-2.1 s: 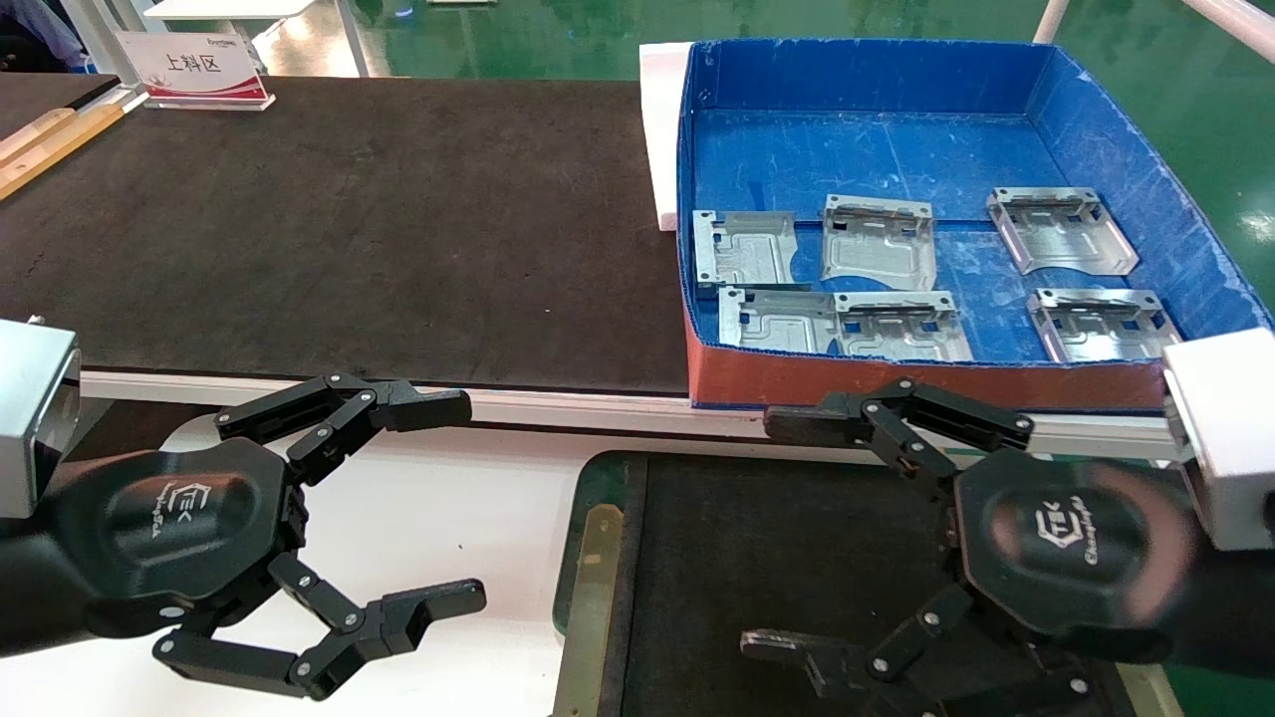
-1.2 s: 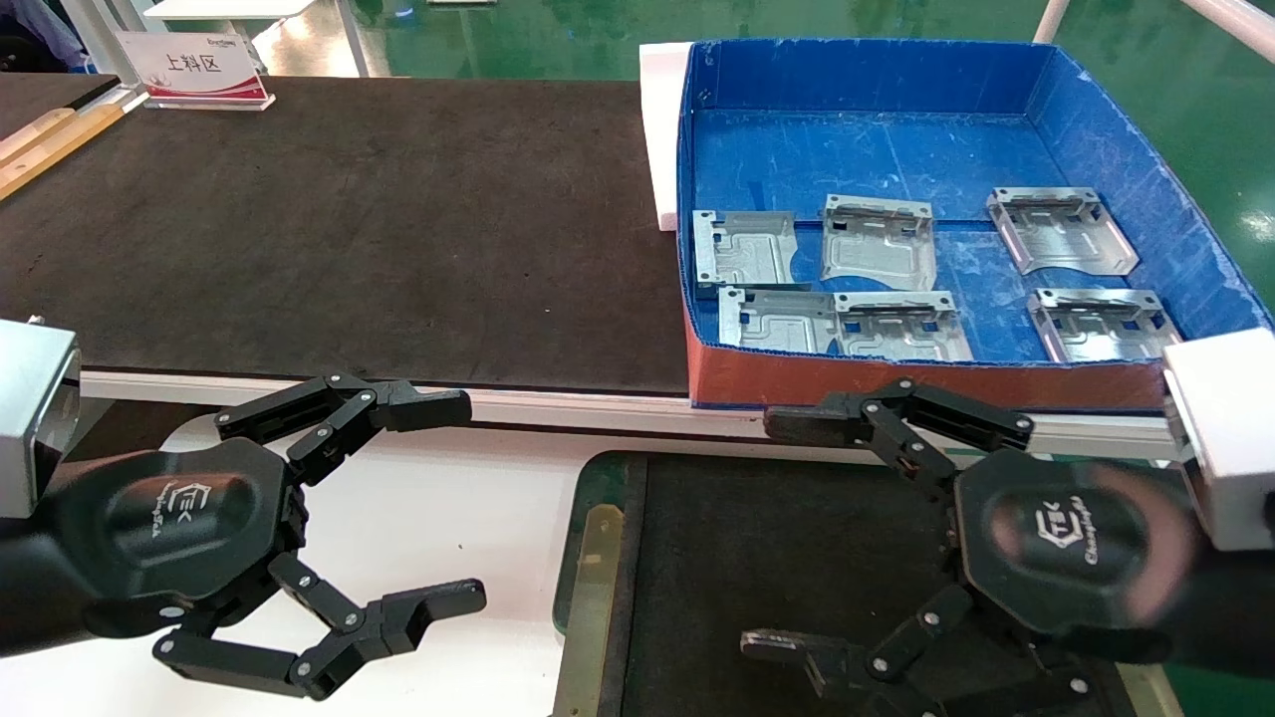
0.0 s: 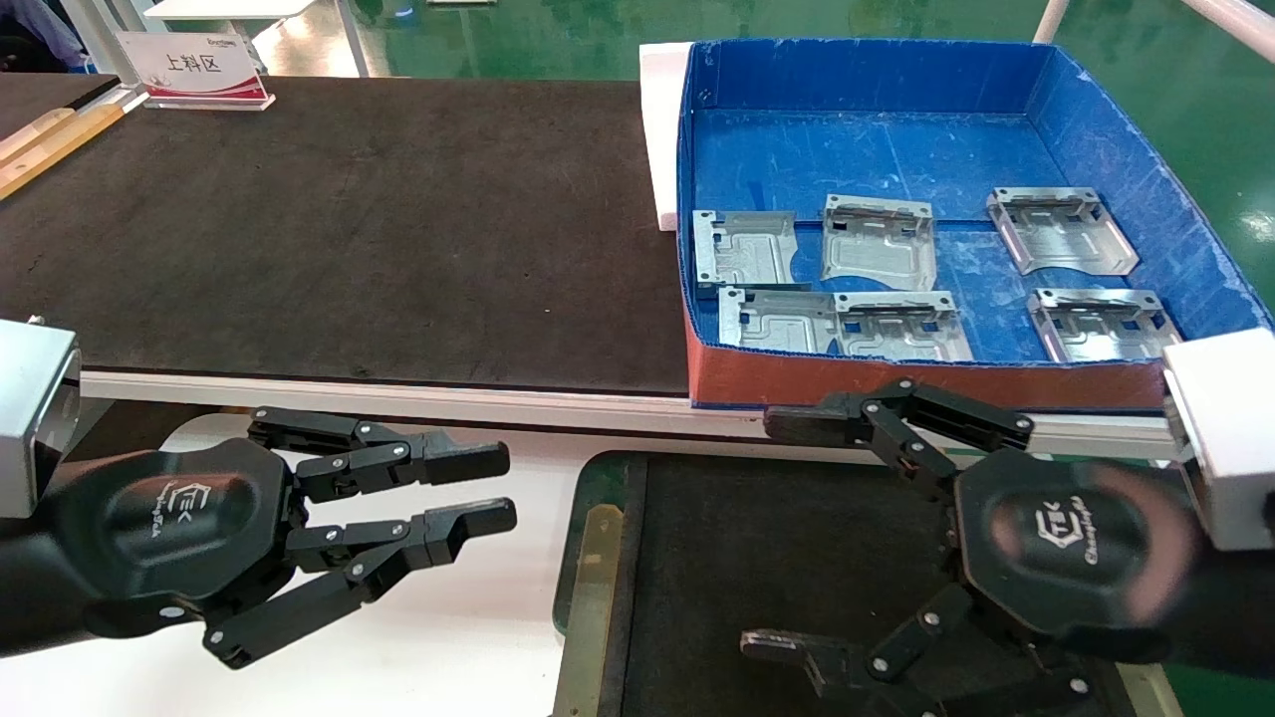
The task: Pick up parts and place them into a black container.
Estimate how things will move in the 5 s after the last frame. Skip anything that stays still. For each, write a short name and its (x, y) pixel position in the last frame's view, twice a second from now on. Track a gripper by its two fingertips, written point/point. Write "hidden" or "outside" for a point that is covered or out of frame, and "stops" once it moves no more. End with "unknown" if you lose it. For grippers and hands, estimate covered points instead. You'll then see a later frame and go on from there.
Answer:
left gripper: (506, 458)/(512, 514) (508, 478)/(510, 492) (508, 478)/(510, 492) (504, 450)/(512, 524) (484, 418)/(498, 572) (477, 413)/(491, 582) (470, 407)/(484, 592) stops
right gripper: (767, 422)/(743, 643) (767, 422)/(743, 643) (767, 422)/(743, 643) (767, 422)/(743, 643) (767, 422)/(743, 643) (788, 370)/(755, 562) (809, 317)/(767, 480) (881, 216)/(822, 325) (974, 155)/(898, 221) (1056, 124)/(965, 149) (1064, 149)/(979, 149)

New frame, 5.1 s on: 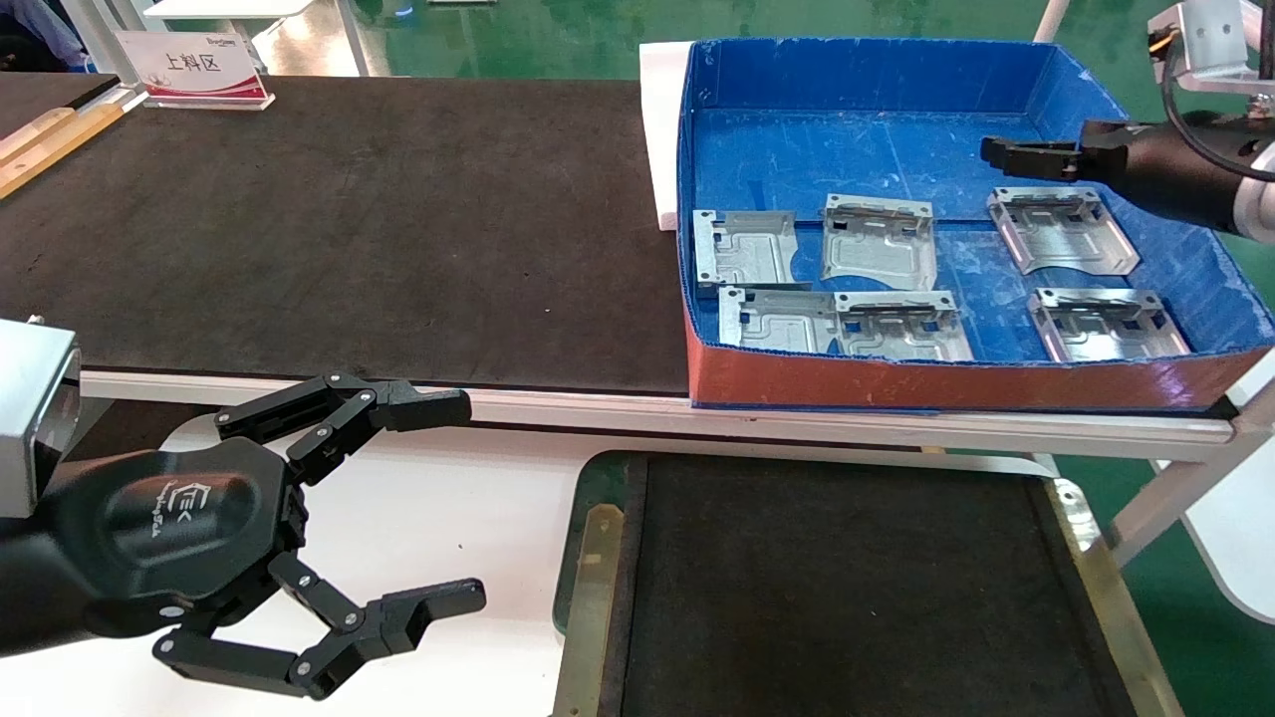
silver metal bracket: (1062, 231) (1062, 231) (1062, 231) (1062, 231) (1060, 231) (1056, 229) (1058, 219) (1041, 195) (960, 190) (846, 232) (779, 409)
right gripper: (1066, 153)/(982, 149) (1048, 219)/(988, 197) (1039, 243)/(985, 216) (1030, 267)/(982, 235) (1024, 263)/(992, 239) (1015, 251)/(1000, 237) (1014, 236)/(1007, 229) (1006, 204)/(1000, 202) (951, 188)/(946, 194) (864, 230)/(861, 240) (795, 418)/(794, 432)

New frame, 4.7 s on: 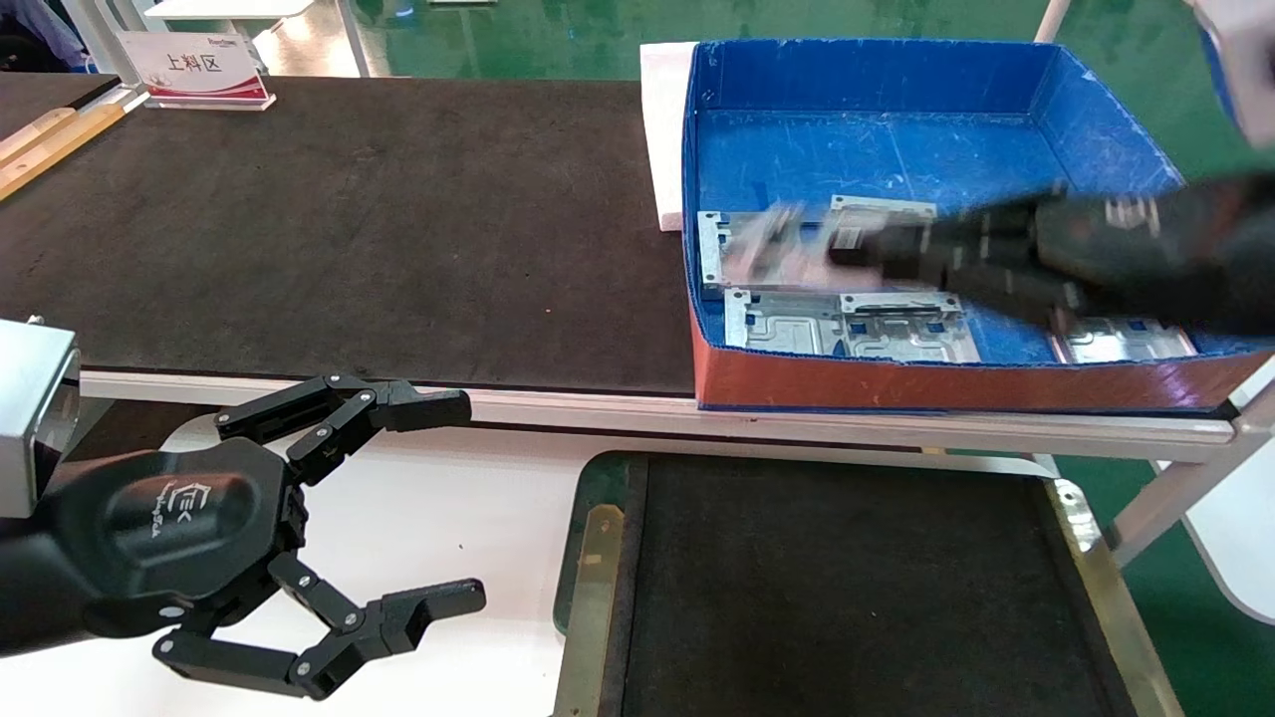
silver metal bracket: (801, 249) (765, 516) (759, 637) (756, 616) (732, 576) (719, 566) (706, 550) (711, 523) (703, 542) (696, 560) (697, 561)
right gripper: (829, 247)/(827, 259) (772, 532)/(771, 547) (751, 661)/(751, 676) (733, 638)/(733, 650) (710, 607)/(710, 616) (700, 607)/(700, 615) (688, 590)/(688, 598) (698, 560)/(698, 568) (696, 579)/(696, 587) (691, 594)/(690, 607) (689, 586)/(688, 610)

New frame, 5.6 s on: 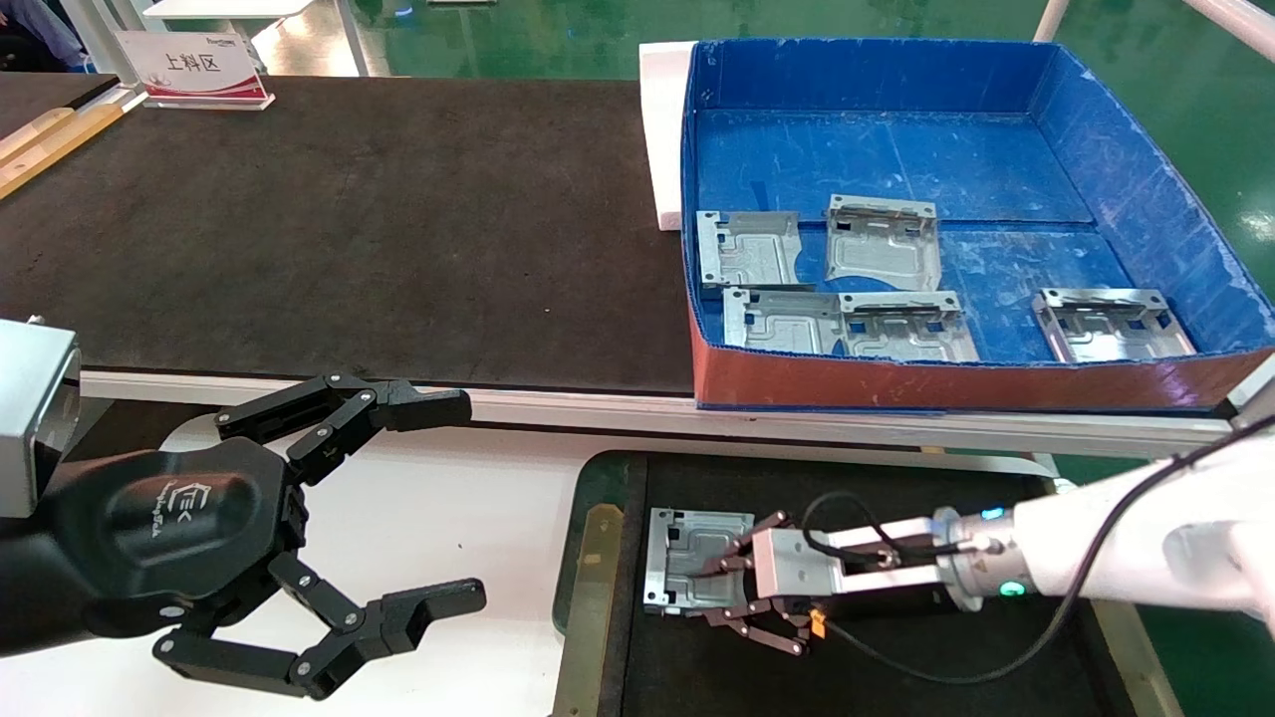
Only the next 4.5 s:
right gripper: (687, 576)/(685, 613) (655, 494)/(667, 599) (654, 395)/(664, 540) (665, 378)/(660, 536) (695, 383)/(677, 553) (732, 394)/(707, 580) (759, 420)/(736, 639) stops

